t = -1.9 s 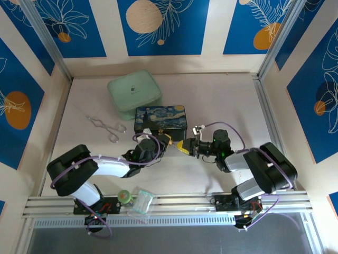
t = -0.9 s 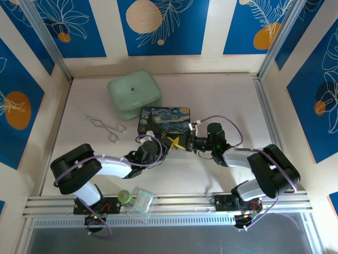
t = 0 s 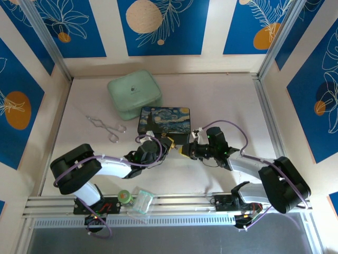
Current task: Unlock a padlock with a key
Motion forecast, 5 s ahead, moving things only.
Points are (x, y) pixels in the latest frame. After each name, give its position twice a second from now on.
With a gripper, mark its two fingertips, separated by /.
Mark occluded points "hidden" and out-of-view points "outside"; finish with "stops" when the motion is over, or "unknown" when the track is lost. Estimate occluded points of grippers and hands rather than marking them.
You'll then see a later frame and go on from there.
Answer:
brass padlock: (171, 144) (170, 143) (170, 147) (169, 147) (168, 148) (168, 148) (168, 149) (168, 150) (168, 151) (166, 153) (163, 154)
small metal key: (176, 148) (175, 148) (175, 151) (174, 152) (173, 153) (173, 154) (173, 154) (173, 155) (173, 156) (170, 160) (166, 161)
left gripper: (173, 141)/(171, 146) (173, 140)/(170, 146) (172, 144)/(170, 149) (172, 145)/(169, 149) (171, 145)/(168, 150) (171, 146)/(168, 151) (171, 147)/(168, 152) (171, 148)/(168, 153) (171, 149)/(168, 154) (169, 152)/(166, 156) (166, 153)/(163, 157)
right gripper: (179, 150)/(180, 152) (175, 146)/(177, 150) (182, 150)/(183, 156) (178, 150)/(180, 155) (174, 149)/(176, 155) (170, 149)/(174, 154) (172, 149)/(175, 154) (174, 148)/(177, 153) (177, 146)/(179, 152) (181, 141)/(183, 146) (180, 137)/(182, 142)

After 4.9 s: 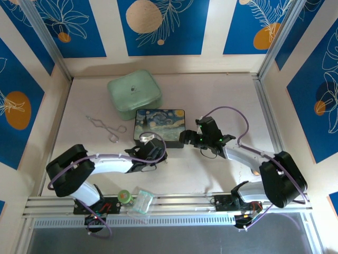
small metal key: (166, 161) (165, 159) (164, 159) (160, 160) (159, 161) (158, 161) (157, 161) (156, 161) stops
left gripper: (166, 154)/(163, 158) (165, 151)/(163, 156) (165, 151)/(163, 156) (162, 150)/(160, 158) (162, 148)/(160, 158) (163, 148)/(161, 159) (165, 148)/(163, 159) (165, 149)/(163, 160) (165, 149)/(163, 161) (164, 149)/(162, 162) (137, 132)/(152, 143)
right gripper: (181, 138)/(183, 143) (177, 133)/(179, 139) (176, 133)/(177, 138) (176, 133)/(177, 138) (176, 132)/(178, 138) (177, 132)/(178, 138) (177, 132)/(178, 138) (177, 132)/(178, 138) (177, 132)/(178, 138) (177, 132)/(178, 138) (180, 131)/(182, 137)

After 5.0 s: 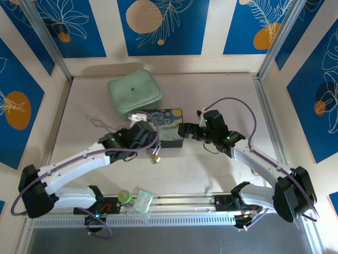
Starry Night tin box: (158, 129) (158, 129) (158, 129) (159, 129) (161, 131) (165, 132) (166, 131) (165, 130) (164, 129) (163, 128) (161, 127)
brass padlock: (156, 155) (156, 155) (157, 155) (160, 155) (167, 156) (173, 155) (175, 154) (174, 153) (173, 151) (173, 149) (175, 146)
small metal key: (154, 162) (154, 162) (155, 162) (159, 163) (168, 164) (175, 164) (176, 162) (173, 161) (171, 159) (169, 157) (172, 154)
left gripper: (137, 132)/(152, 143) (123, 135)/(145, 141) (122, 138)/(143, 144) (123, 138)/(144, 145) (128, 135)/(148, 143) (148, 137)/(161, 146) (165, 142)/(171, 147) (170, 143)/(173, 146) (172, 143)/(174, 145) stops
right gripper: (180, 131)/(182, 137) (155, 154)/(162, 160) (154, 155)/(160, 159) (156, 156)/(163, 159) (165, 158)/(170, 160) (172, 158)/(176, 160) (173, 156)/(177, 159) (171, 155)/(175, 158) (169, 153)/(172, 157) (169, 151)/(172, 155) (172, 148)/(175, 152)

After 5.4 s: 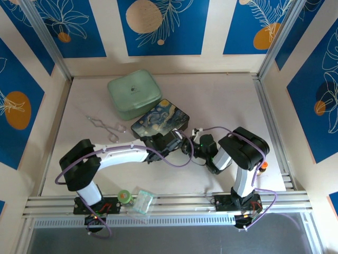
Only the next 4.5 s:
Starry Night tin box: (160, 126) (160, 127) (155, 129) (152, 130) stops
brass padlock: (177, 142) (182, 138) (187, 150) (197, 157) (199, 158) stops
small metal key: (175, 150) (181, 146) (187, 156) (197, 163) (201, 166) stops
left gripper: (174, 140)/(176, 143) (173, 141)/(175, 144) (167, 141)/(170, 144) (158, 139)/(163, 145) (136, 135)/(152, 146) (102, 128)/(129, 133) (89, 128)/(117, 127) (88, 126)/(115, 126) (90, 123)/(116, 125) (91, 121)/(118, 124)
right gripper: (175, 143)/(177, 148) (182, 136)/(183, 142) (187, 150)/(187, 154) (196, 157)/(199, 160) (195, 156)/(211, 159) (195, 135)/(219, 138) (206, 126)/(232, 129) (213, 123)/(239, 128) (215, 120)/(240, 126) (213, 119)/(239, 124)

